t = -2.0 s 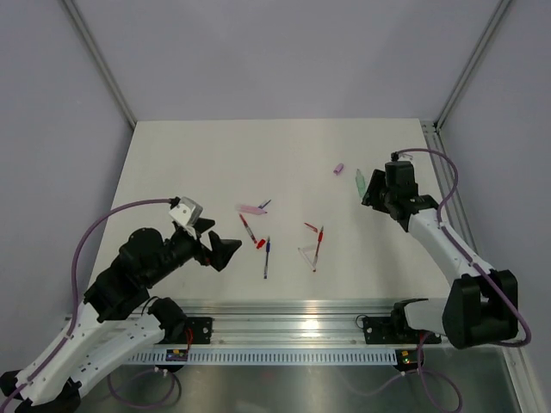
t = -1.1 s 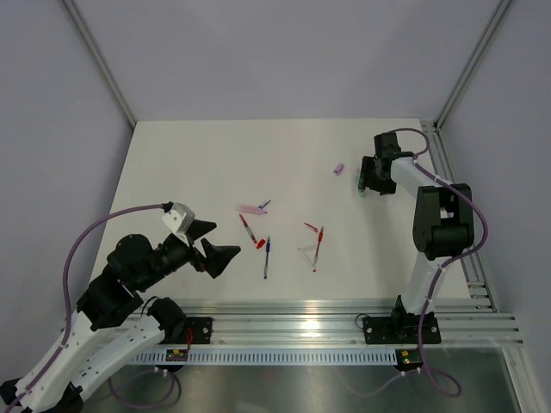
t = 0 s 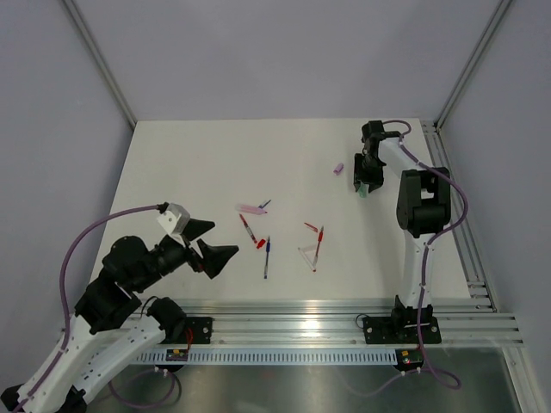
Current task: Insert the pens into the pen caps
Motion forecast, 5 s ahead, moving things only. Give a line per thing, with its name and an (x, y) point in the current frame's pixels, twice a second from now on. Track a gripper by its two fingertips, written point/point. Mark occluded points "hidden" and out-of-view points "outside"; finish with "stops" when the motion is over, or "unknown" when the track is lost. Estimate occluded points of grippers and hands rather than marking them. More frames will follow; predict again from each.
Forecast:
green highlighter: (361, 183) (360, 183) (360, 183) (360, 184) (355, 191) (318, 216) (308, 229) (298, 243) (291, 250) (288, 250) (285, 250)
robot's left gripper: (215, 224)/(238, 246) (208, 225)/(229, 251) (207, 226)/(228, 253) (212, 225)/(233, 250) (223, 224)/(245, 241) (254, 230)/(271, 237) (280, 228)/(293, 232) (289, 225)/(299, 229) (291, 227)/(297, 229) (291, 227)/(297, 230) (290, 229)/(291, 229)
robot's right gripper: (357, 191)/(368, 192) (355, 191)/(365, 192) (356, 192)/(362, 193) (358, 193)/(364, 194) (351, 200)/(357, 201) (315, 238)/(320, 238) (304, 257)/(308, 255) (297, 266)/(301, 264) (294, 265)/(298, 262) (292, 263)/(297, 261) (288, 262)/(293, 260)

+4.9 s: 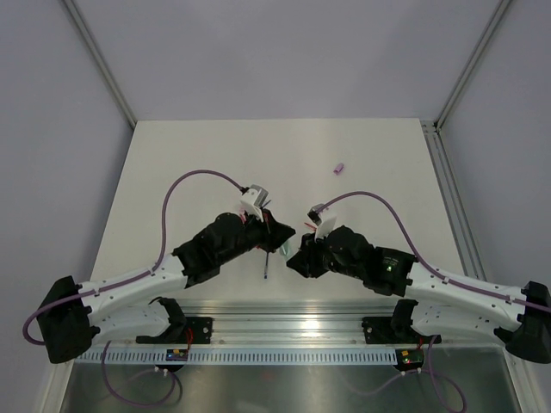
green highlighter: (286, 250) (279, 248) (273, 249) (269, 250) (268, 243) (267, 238) (264, 237) (261, 237) (260, 237) (262, 245) (270, 250)
robot's left gripper: (292, 228)/(293, 229) (284, 232)/(285, 233) (278, 234)/(279, 234) (273, 232)/(274, 233) (273, 218)/(274, 218) (274, 216)/(275, 217) (269, 215)/(270, 215) (265, 214)/(266, 214) (264, 215)/(265, 215) (257, 224)/(258, 224) (257, 225)/(275, 237)
robot's right gripper: (289, 262)/(294, 260) (293, 253)/(298, 251) (286, 247)/(290, 245) (272, 253)/(289, 246) (257, 266)/(274, 252) (256, 261)/(273, 247) (251, 255)/(269, 242) (250, 252)/(266, 241) (254, 248)/(261, 243) (261, 264)/(267, 259) (278, 274)/(284, 269)

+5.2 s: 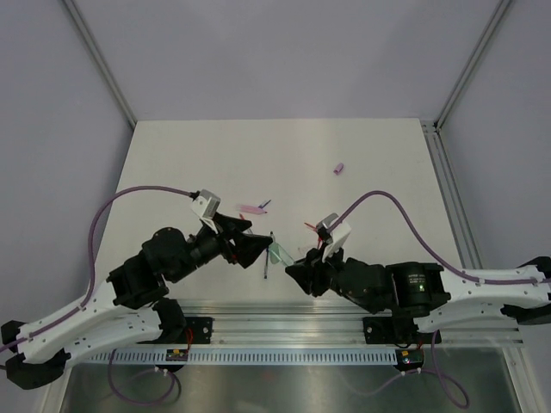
green highlighter: (276, 250) (277, 229) (267, 231) (267, 236) (266, 240) (263, 243) (259, 245) (259, 248) (259, 252) (256, 253) (254, 249)
robot's left gripper: (252, 223)/(272, 238) (250, 238)/(265, 250) (262, 236)/(273, 245) (268, 241)/(270, 243) (267, 248)/(269, 250) (264, 253)/(266, 256) (259, 254)/(261, 256) (261, 253)/(263, 255) (261, 257)/(264, 259) (257, 259)/(259, 261) (253, 257)/(256, 259)
robot's right gripper: (287, 267)/(293, 263) (284, 243)/(291, 240) (276, 247)/(282, 244) (279, 250)/(285, 248) (276, 231)/(282, 228) (265, 230)/(272, 226) (257, 231)/(263, 228) (257, 240)/(263, 237) (259, 245)/(264, 243) (254, 250)/(260, 249) (252, 245)/(258, 244)

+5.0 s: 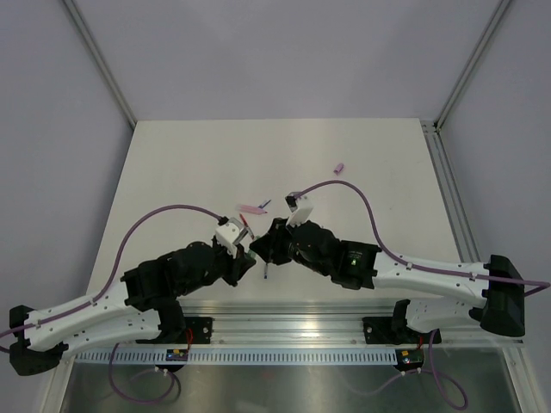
green highlighter: (252, 252) (293, 188) (361, 196) (370, 200) stops
robot's left gripper: (253, 257)/(255, 259) (252, 241)/(271, 259) (237, 241)/(259, 256) (231, 238)/(256, 250) (231, 238)/(256, 249) (218, 232)/(243, 243) (182, 238)/(209, 246) (179, 239)/(205, 248) (177, 240)/(202, 250) stops
robot's right gripper: (252, 246)/(257, 245) (295, 178)/(300, 178) (371, 194)/(376, 196) (370, 195)/(375, 196) (367, 191)/(377, 194) (305, 219)/(310, 219) (270, 240)/(276, 240) (256, 237)/(261, 237) (257, 242)/(264, 242) stops

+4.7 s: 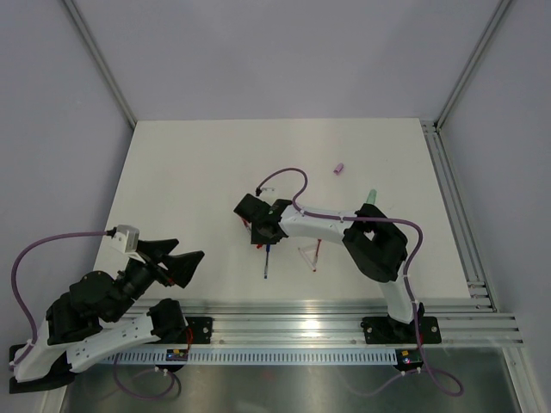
short red pen cap: (260, 244) (260, 244) (261, 244) (262, 244) (262, 244) (262, 241) (267, 223) (316, 219) (346, 222) stops
robot's left gripper: (178, 240)/(202, 251) (178, 240)/(202, 251) (177, 240)/(201, 251) (177, 240)/(201, 251) (177, 240)/(201, 251) (177, 240)/(201, 250) (194, 242)/(220, 251) (264, 252)/(286, 257) (306, 252)/(324, 251) (307, 256)/(316, 255) (303, 253)/(312, 251)
robot's right gripper: (258, 241)/(265, 241) (260, 240)/(266, 240) (260, 240)/(266, 240) (261, 239)/(267, 239) (261, 238)/(266, 238) (263, 237)/(264, 237) (260, 209)/(262, 209) (327, 211)/(329, 211) (352, 207)/(354, 207) (350, 215)/(352, 215) (350, 216)/(352, 216)

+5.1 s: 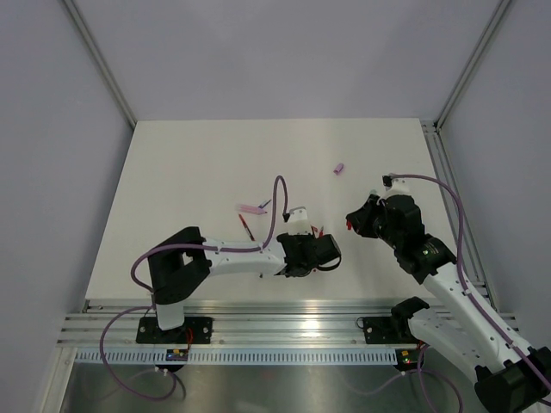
short red pen cap: (349, 225) (349, 226) (349, 225) (347, 226) (346, 226) (344, 226) (339, 225) (321, 221) (302, 211) (288, 209) (281, 207)
thin white pen with red tip: (307, 260) (307, 260) hidden hidden hidden hidden hidden (284, 255) (280, 237) (276, 238) (275, 238)
robot's left gripper: (304, 253)/(312, 252) (302, 256)/(310, 254) (299, 257)/(305, 256) (295, 259)/(297, 259) (290, 262)/(293, 261) (290, 262)/(291, 262) (277, 267)/(278, 267) (284, 253)/(285, 254) (279, 230)/(280, 231) (275, 232)/(276, 232) (275, 233)/(275, 233)
robot's right gripper: (350, 216)/(352, 217) (350, 218)/(351, 218) (350, 216)/(351, 217) (348, 218)/(350, 218) (347, 218)/(348, 218) (347, 217)/(349, 217) (341, 216)/(343, 217) (322, 218)/(323, 218) (303, 201)/(304, 201) (287, 194)/(288, 194) (281, 197)/(283, 196)

